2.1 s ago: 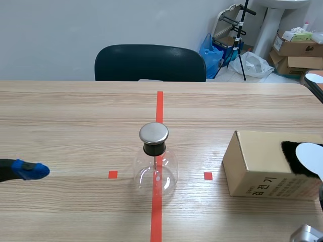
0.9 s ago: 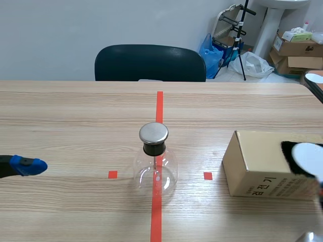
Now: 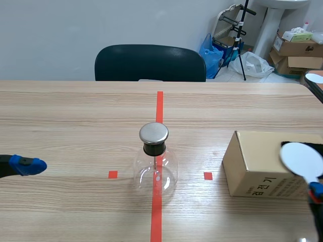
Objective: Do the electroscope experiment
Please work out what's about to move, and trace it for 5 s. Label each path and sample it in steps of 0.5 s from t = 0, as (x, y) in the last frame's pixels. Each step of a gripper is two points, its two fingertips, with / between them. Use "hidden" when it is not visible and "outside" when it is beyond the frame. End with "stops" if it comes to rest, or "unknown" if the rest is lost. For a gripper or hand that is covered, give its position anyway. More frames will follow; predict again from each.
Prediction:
white plastic paddle: (303, 162) (322, 161) (306, 161) (310, 161) (306, 162) (320, 162) (309, 163) (322, 162) (307, 163) (314, 163) (315, 161)
robot's right gripper: (314, 191)/(315, 191) outside (317, 191)/(318, 191) (308, 193)/(308, 192) outside (318, 193)/(318, 193) (317, 194)/(318, 193) outside (317, 195)/(318, 194) (320, 195)/(320, 194) outside

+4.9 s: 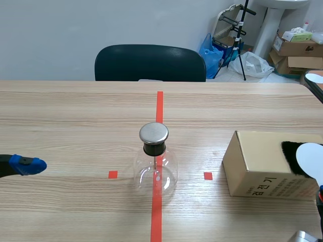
white plastic paddle: (314, 163) (319, 154) (290, 136) (260, 117) (233, 108) (218, 111) (214, 114) (210, 114) stops
robot's left gripper: (43, 170)/outside (43, 170)/outside (43, 170)/outside (56, 174)/outside (64, 192)/(65, 193) (100, 178)/(100, 178) (109, 174)/(109, 174) (111, 175)/(111, 175) stops
robot's right gripper: outside outside (295, 148)/(296, 148) (257, 140)/(257, 139) (235, 134)/(235, 133) (218, 134)/(218, 133) (215, 137)/(215, 136) (211, 137)/(212, 137) stops

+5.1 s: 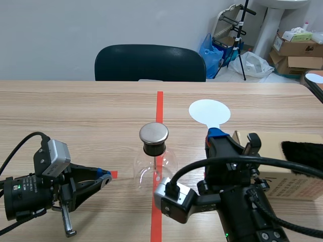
white plastic paddle: (210, 114) (211, 114) (211, 114) (212, 114) (213, 114) (214, 115) (197, 118) (167, 127) (155, 133) (152, 133) (151, 133)
robot's right gripper: (212, 137)/(212, 137) (213, 137)/(213, 137) (213, 137)/(213, 137) (213, 137)/(213, 137) (213, 137)/(214, 137) (216, 138)/(216, 137) (204, 140)/(204, 139) (174, 153)/(174, 152) (163, 159)/(163, 158) stops

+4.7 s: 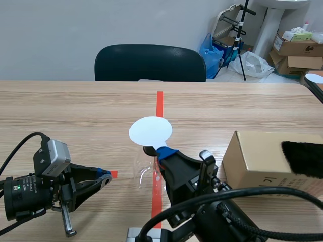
white plastic paddle: (151, 134) (151, 133) (168, 131) (208, 125) (249, 119) (224, 119) (187, 122) (162, 129) (157, 131) (157, 131) (162, 129)
robot's right gripper: (162, 158)/(162, 157) (162, 158)/(162, 157) (163, 157)/(163, 157) (208, 141)/(208, 140) (250, 139)/(250, 138) (241, 139)/(241, 138) (187, 146)/(188, 146) (167, 155)/(167, 154) stops

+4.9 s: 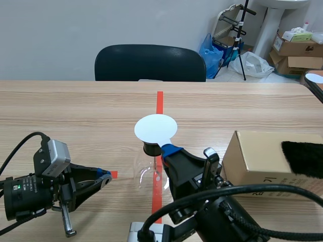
white plastic paddle: (157, 131) (183, 123) (235, 117) (245, 117) stops
robot's right gripper: (167, 155)/(167, 154) (181, 148)/(181, 148) (232, 139)/(232, 138) (244, 139)/(244, 138) stops

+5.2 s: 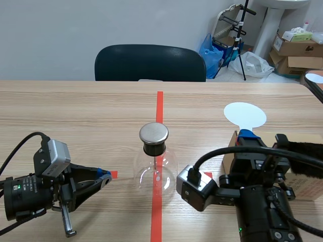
white plastic paddle: (245, 117) (212, 117) (164, 129) (158, 131) (152, 133) stops
robot's right gripper: (242, 139)/(242, 138) (215, 140)/(215, 139) (173, 152)/(173, 151) (163, 157)/(163, 156) stops

